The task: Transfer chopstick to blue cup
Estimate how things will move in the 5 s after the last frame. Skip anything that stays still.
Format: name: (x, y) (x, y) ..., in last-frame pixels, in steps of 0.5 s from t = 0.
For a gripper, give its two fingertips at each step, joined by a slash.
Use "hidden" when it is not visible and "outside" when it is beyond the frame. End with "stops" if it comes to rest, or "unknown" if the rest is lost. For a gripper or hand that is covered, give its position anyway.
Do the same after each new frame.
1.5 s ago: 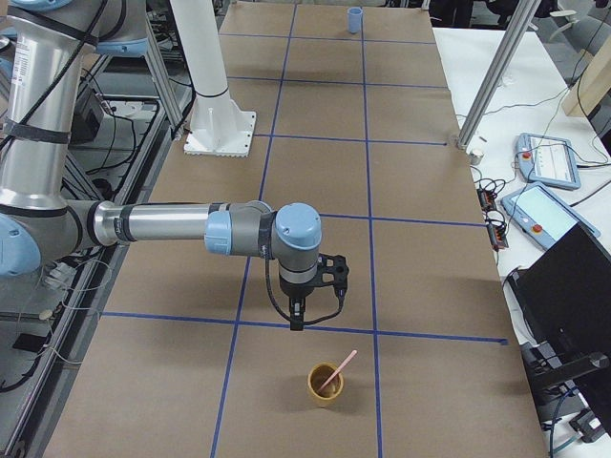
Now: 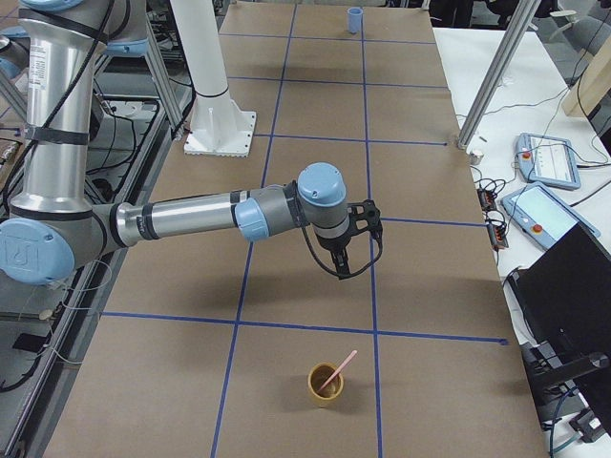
blue cup: (354, 20) (354, 20) (354, 20) (354, 20) (354, 20) (354, 20) (359, 19) (365, 19) (365, 38) (357, 79) (346, 97)
left gripper: (345, 278)/(344, 269) (347, 269)/(346, 261) (349, 261)/(348, 253) (351, 257)/(350, 249) (351, 258)/(350, 250) (351, 259)/(350, 251) (351, 259)/(350, 252) (351, 260)/(350, 252) (349, 263)/(348, 255) stops
right gripper: outside outside outside outside outside (354, 13)/(354, 10) (360, 12)/(360, 8) (367, 10)/(367, 7) (367, 29)/(367, 25) (358, 69)/(357, 65) (346, 88)/(345, 83)

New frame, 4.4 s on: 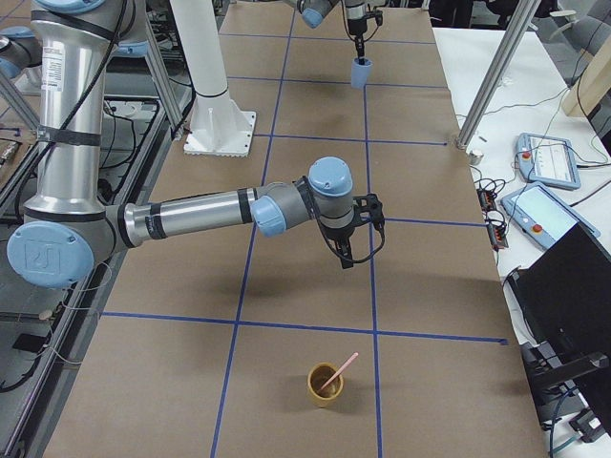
blue cup: (360, 73) (349, 92) (338, 111) (328, 126) stops
left gripper: (347, 267)/(347, 259) (347, 267)/(347, 259) (347, 267)/(347, 259) (347, 268)/(346, 260) (346, 270)/(345, 262) (345, 272)/(344, 263) (340, 284)/(339, 275) (327, 313)/(326, 303) (315, 342)/(314, 331) (321, 363)/(319, 350) (342, 378)/(339, 362)
right gripper: (361, 64)/(361, 60) (349, 83)/(349, 78) (337, 101)/(336, 97) (328, 115)/(327, 110) (330, 104)/(329, 99) (332, 94)/(330, 89) (333, 88)/(331, 82) outside outside outside outside

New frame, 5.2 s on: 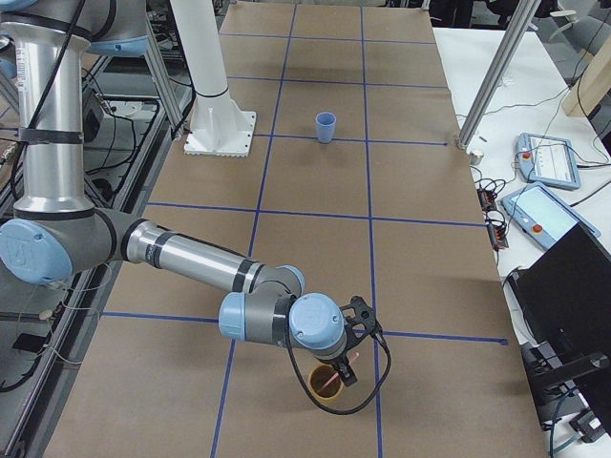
pink chopstick: (337, 372) (337, 372) (337, 372) (337, 372) (337, 372) (336, 371) (339, 369) (343, 367) (343, 361) (351, 340) (359, 291)
left gripper: (350, 384)/(347, 367) (361, 385)/(355, 369) (369, 384)/(361, 368) (371, 380)/(363, 365) (371, 375)/(364, 362) (372, 373)/(366, 363) (375, 371)/(369, 362) (377, 369)/(372, 362) (376, 365)/(372, 357) (388, 345)/(384, 337) (397, 293)/(393, 287)

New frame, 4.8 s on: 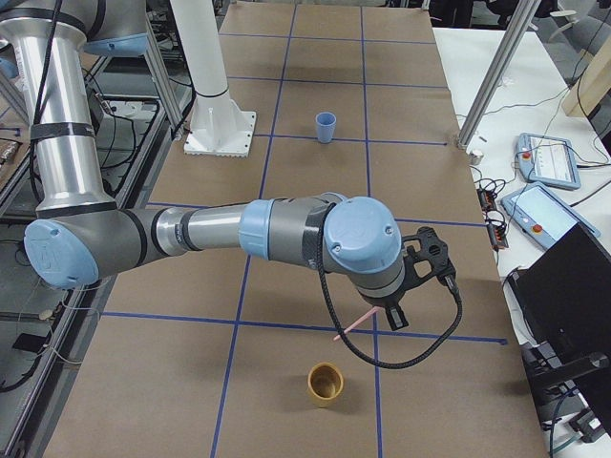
pink chopstick: (358, 322) (359, 252) (361, 182) (352, 152) (341, 137) (337, 122) (333, 107) (331, 97) (332, 102) (333, 107) (334, 110)
left gripper: (399, 326)/(395, 320) (394, 250)/(391, 245) (388, 175)/(387, 170) (376, 140)/(375, 136) (363, 120)/(361, 116) (357, 105)/(355, 102) (352, 90)/(350, 87) (349, 80)/(347, 77) (349, 86)/(347, 83) (350, 93)/(348, 89) (357, 99)/(355, 94)

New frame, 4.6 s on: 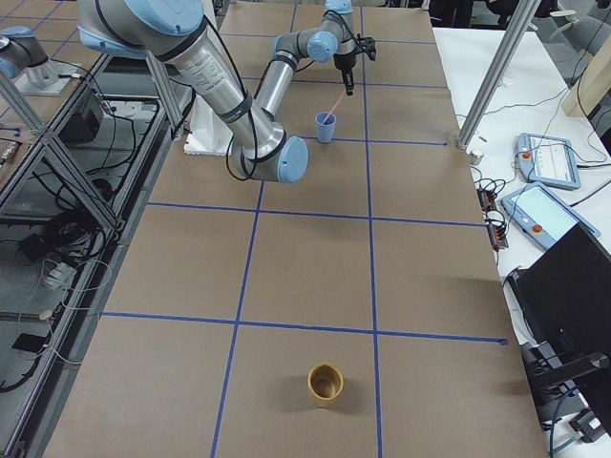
left gripper: (350, 94)/(348, 91) (360, 100)/(358, 96) (369, 107)/(368, 101) (370, 139)/(370, 134) (362, 202)/(364, 197) (353, 264)/(358, 260) (340, 310)/(347, 306) (320, 327)/(326, 325) (308, 338)/(314, 336) stops

